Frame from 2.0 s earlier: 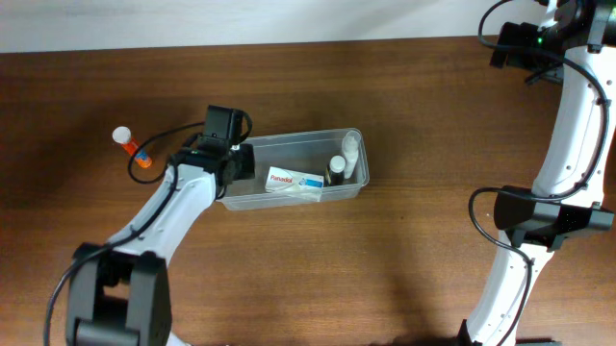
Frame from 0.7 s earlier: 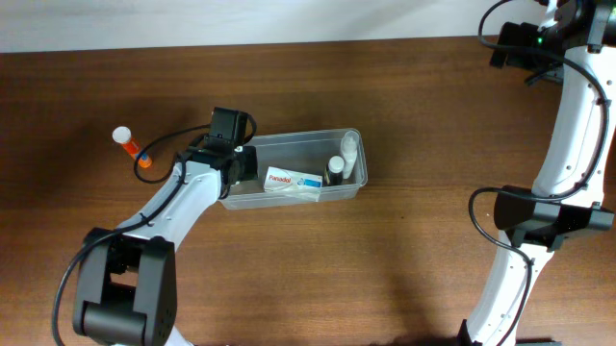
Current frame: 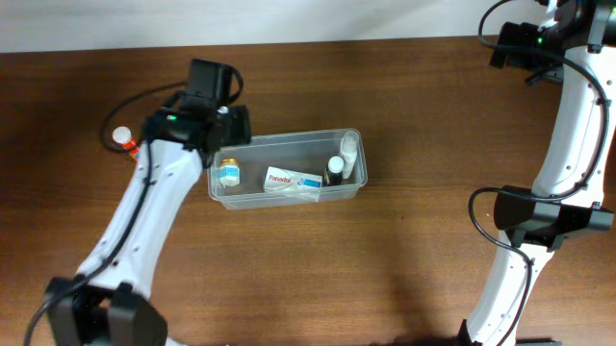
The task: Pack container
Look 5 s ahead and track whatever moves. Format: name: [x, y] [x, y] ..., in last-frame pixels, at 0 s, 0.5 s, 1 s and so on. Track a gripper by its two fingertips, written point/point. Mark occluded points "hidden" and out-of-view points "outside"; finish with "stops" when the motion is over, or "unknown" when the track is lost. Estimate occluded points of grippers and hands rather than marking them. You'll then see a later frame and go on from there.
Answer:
orange tube with white cap: [133, 147] hidden [133, 147] [133, 147] [135, 146] [133, 138] [141, 129] [197, 132] [224, 147] [233, 166] [233, 179]
robot's left gripper: [202, 127]/[238, 124] [102, 141]/[145, 123] [101, 141]/[144, 122] [110, 140]/[146, 125] [124, 141]/[141, 134] [127, 143]/[138, 139] [121, 115]/[133, 110] [199, 125]/[212, 125] [221, 137]/[233, 139] [229, 156]/[240, 158] [230, 174]/[241, 176]

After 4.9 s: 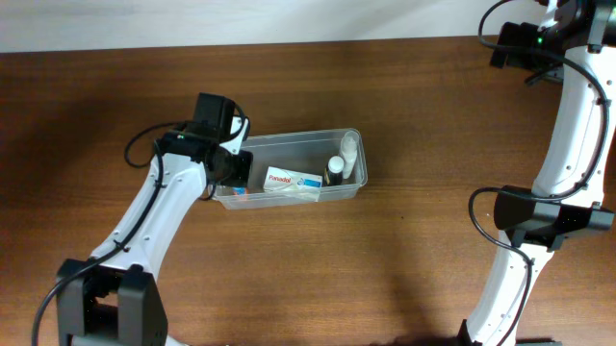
robot's left gripper: [231, 171]/[242, 172] [225, 172]/[236, 174] [216, 171]/[243, 176] [209, 146]/[246, 152] [134, 143]/[194, 140] [86, 211]/[159, 201] [117, 175]/[179, 166] [155, 196]/[208, 195] [159, 221]/[209, 220] stops

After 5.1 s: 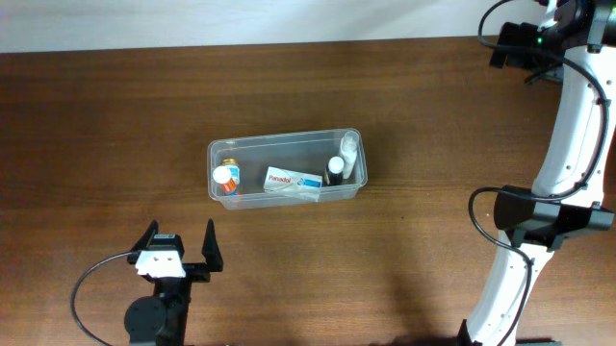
robot's right gripper: [496, 59]/[547, 74] [496, 59]/[548, 74] [501, 21]/[568, 29] [498, 65]/[563, 74] [464, 171]/[520, 172] [449, 197]/[501, 197] [443, 204]/[493, 204] [434, 211]/[482, 207] stops

